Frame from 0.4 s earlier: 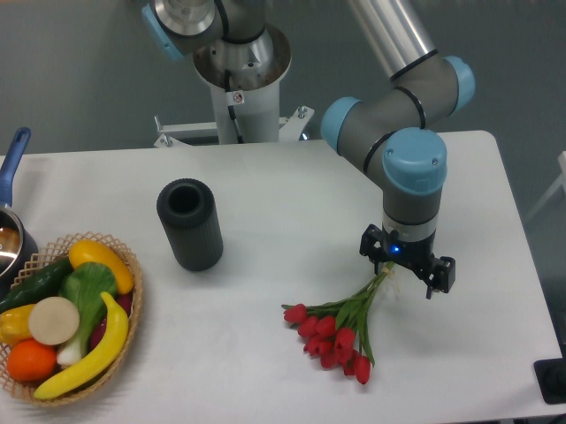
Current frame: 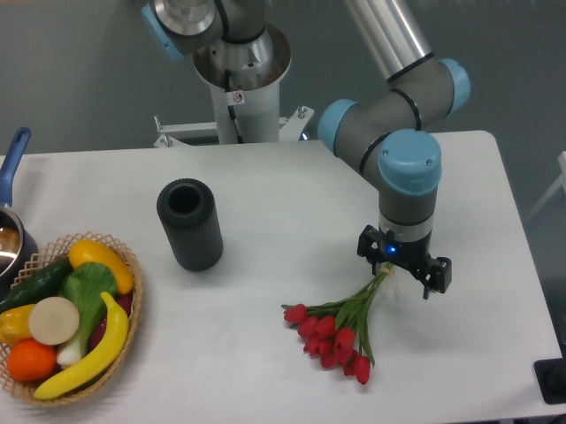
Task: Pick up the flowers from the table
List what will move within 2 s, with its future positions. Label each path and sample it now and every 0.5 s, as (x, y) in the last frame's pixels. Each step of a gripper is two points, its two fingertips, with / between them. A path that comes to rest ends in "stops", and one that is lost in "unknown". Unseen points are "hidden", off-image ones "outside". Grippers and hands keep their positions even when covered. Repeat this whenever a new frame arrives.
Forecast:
black two-finger gripper: (374, 274)/(425, 299) (363, 283)/(414, 307) (348, 292)/(392, 316) (338, 300)/(373, 322) (349, 306)/(365, 314)

